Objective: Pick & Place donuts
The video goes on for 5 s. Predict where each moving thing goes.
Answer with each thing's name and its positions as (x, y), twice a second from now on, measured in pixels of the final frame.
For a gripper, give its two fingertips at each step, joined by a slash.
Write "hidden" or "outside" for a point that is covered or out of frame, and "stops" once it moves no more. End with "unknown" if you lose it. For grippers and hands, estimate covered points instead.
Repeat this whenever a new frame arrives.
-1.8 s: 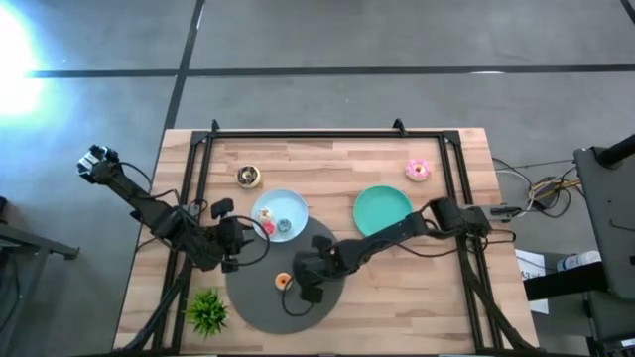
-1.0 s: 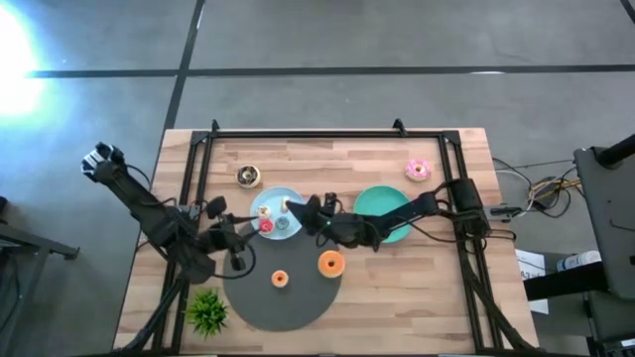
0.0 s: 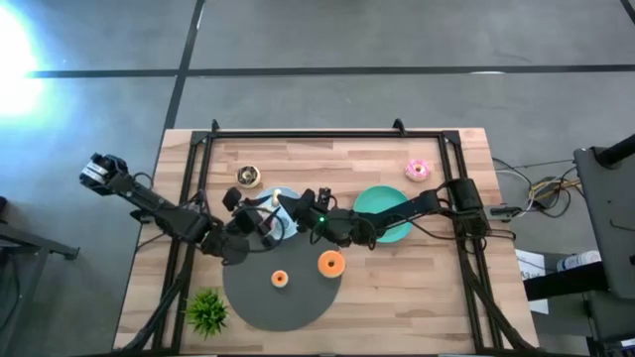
robot's left gripper: (272, 197)/(279, 206) (274, 194)/(279, 200) (270, 198)/(270, 199) (270, 192)/(270, 192) (273, 197)/(274, 199) (270, 200)/(272, 207) (269, 239)/(266, 248) (257, 259)/(256, 268) (242, 249)/(243, 258) (241, 241)/(242, 250) (241, 238)/(241, 247)
robot's right gripper: (278, 196)/(278, 196) (279, 198)/(279, 198) (288, 202)/(292, 203) (315, 183)/(323, 182) (313, 191)/(321, 190) (311, 198)/(319, 196) (314, 254)/(318, 245) (293, 288)/(291, 278) (282, 293)/(279, 284) (285, 288)/(282, 280) (279, 277)/(279, 275)

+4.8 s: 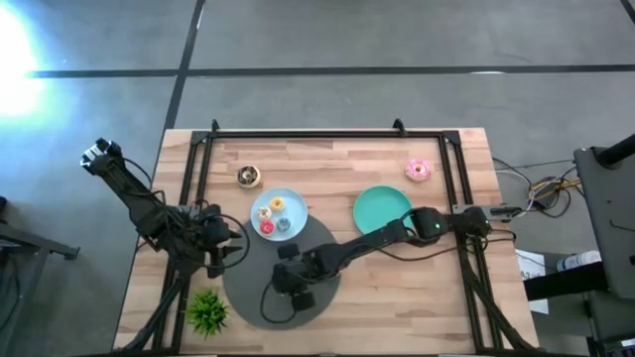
small red donut: hidden hidden hidden (275, 204) (275, 204) (275, 205) (278, 205) (287, 204) (293, 203) hidden hidden
robot's left gripper: (241, 238)/(242, 247) (241, 237)/(242, 246) (258, 229)/(260, 238) (269, 216)/(273, 224) (271, 208)/(276, 215) (273, 204)/(276, 209) (276, 209)/(276, 209) (287, 204)/(287, 204) (288, 207)/(288, 207) (286, 204)/(285, 213) (281, 209)/(280, 221)
robot's right gripper: (283, 284)/(281, 278) (267, 261)/(267, 261) (268, 214)/(268, 214) (278, 204)/(278, 204) (278, 202)/(278, 202) (277, 204)/(277, 204) (291, 208)/(293, 210) (340, 186)/(345, 187) (339, 195)/(345, 195) (337, 199)/(342, 199) (335, 249)/(339, 243)

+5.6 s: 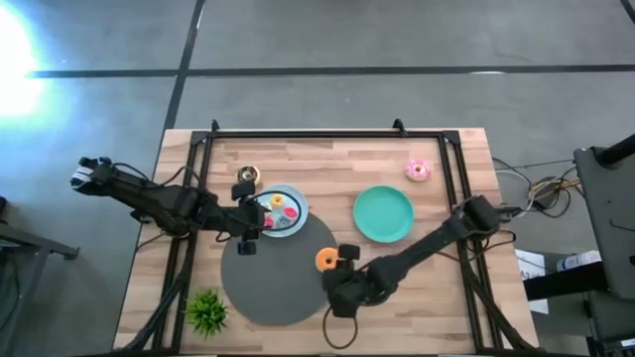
large lilac donut: (328, 261) (328, 261) (328, 255) (356, 236) (362, 222) (362, 210) (363, 198) (360, 195) (358, 196) (361, 211) (376, 221)
robot's left gripper: (271, 212)/(271, 224) (270, 210)/(271, 222) (270, 210)/(271, 222) (282, 213)/(283, 225) (301, 218)/(302, 230) (332, 211)/(336, 223) (351, 205)/(356, 217) (347, 194)/(354, 205) (349, 195)/(353, 202) (350, 209)/(350, 210) (368, 220)/(368, 220)
robot's right gripper: (331, 281)/(332, 271) (325, 279)/(326, 266) (326, 264)/(326, 262) (351, 233)/(351, 233) (359, 210)/(359, 210) (358, 200)/(358, 200) (368, 195)/(368, 195) (365, 199)/(365, 199) (362, 203)/(362, 203) (385, 199)/(389, 201) (401, 183)/(405, 184)

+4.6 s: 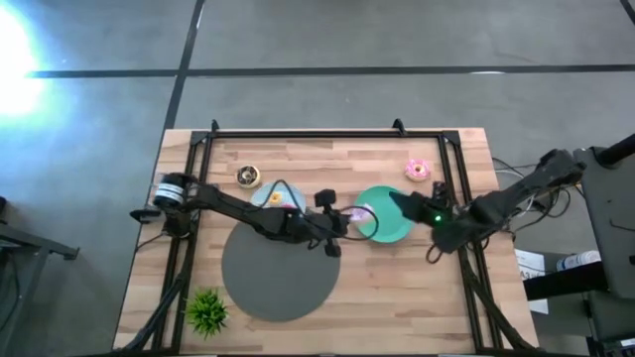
large lilac donut: (361, 214) (376, 221) (369, 222) stops
large pink donut: (418, 170) (418, 170) (418, 170) (418, 170) (418, 170) hidden (418, 170) (417, 169) (414, 166) (404, 171) (387, 187)
robot's left gripper: (352, 215)/(352, 215) (368, 219)/(368, 219) (363, 216)/(360, 223) (354, 217)/(350, 226) (321, 214)/(320, 224) (295, 211)/(296, 220) (288, 210)/(290, 220) stops
robot's right gripper: (390, 194)/(394, 196) (400, 183)/(404, 185) (400, 185)/(404, 186) (399, 197)/(405, 197) (405, 196)/(415, 196) (403, 173)/(412, 173) (409, 177)/(418, 175) (403, 165)/(413, 162) (400, 175)/(410, 171) (396, 168)/(396, 168) (377, 202)/(378, 202)

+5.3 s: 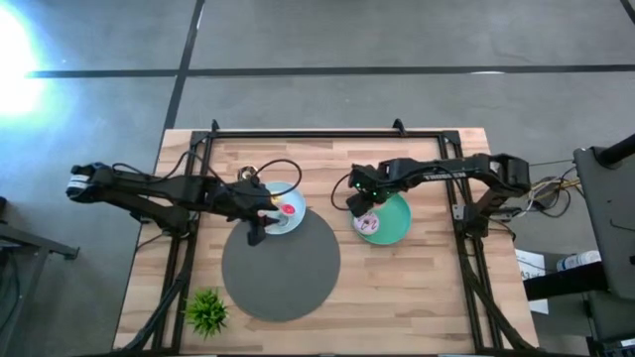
chocolate donut: (248, 177) (248, 177) (248, 177) (248, 177) (248, 177) (251, 175) (293, 185) (318, 191) (325, 191) (331, 191) (351, 202)
robot's left gripper: (278, 209)/(280, 218) (257, 189)/(261, 198) (245, 174)/(252, 180) (245, 179)/(252, 183) (249, 174)/(256, 178) (255, 170)/(256, 170) (303, 168)/(303, 168) (326, 199)/(326, 199) (332, 197)/(332, 197) (334, 197)/(334, 199) (312, 179)/(314, 191)
robot's right gripper: (364, 203)/(370, 199) (361, 199)/(373, 190) (357, 196)/(368, 188) (359, 197)/(370, 188) (361, 197)/(372, 188) (361, 195)/(372, 186) (363, 190)/(373, 188) (340, 185)/(348, 185) (336, 190)/(344, 188) (338, 191)/(340, 190) (366, 191)/(366, 190)

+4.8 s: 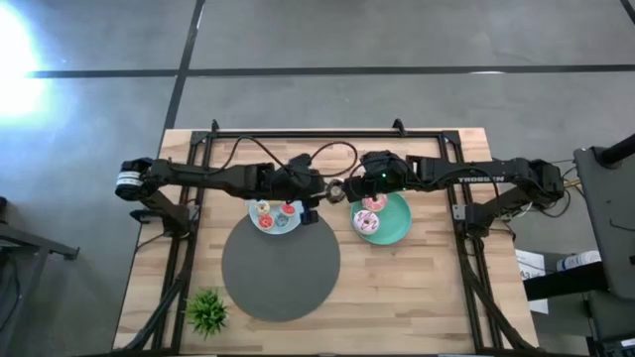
large lilac donut: (365, 222) (365, 222) (365, 223) (364, 223) (363, 224) (363, 224) (363, 224) (363, 224) (363, 224) (385, 225) (402, 220)
large pink donut: (374, 199) (374, 199) (374, 198) (374, 195) (373, 192) (373, 190) (373, 190) (373, 190) (373, 190) (384, 190) (393, 188)
chocolate donut: (334, 191) (370, 213) (383, 221) (380, 219) (378, 218) (377, 216) (378, 214) (381, 212) (384, 210) hidden hidden
green plate: (381, 215) (381, 215) (380, 214) (378, 211) (377, 209) (376, 208) (376, 208) (376, 208) (376, 208) (391, 206) (403, 203)
robot's left gripper: (327, 185)/(329, 193) (304, 180)/(307, 192) (304, 182)/(307, 194) (303, 182)/(306, 194) (302, 182)/(305, 194) (302, 183)/(305, 194) (300, 183)/(303, 195) (300, 183)/(303, 195) (301, 187)/(304, 199) stops
robot's right gripper: (344, 188)/(345, 188) (396, 212)/(396, 212) (395, 216)/(395, 216) (385, 211)/(390, 208) (382, 211)/(387, 209) (380, 227)/(385, 216) (378, 229)/(381, 219) (381, 213)/(381, 213) (384, 208)/(384, 208) (406, 210)/(406, 210) (412, 211)/(417, 212)

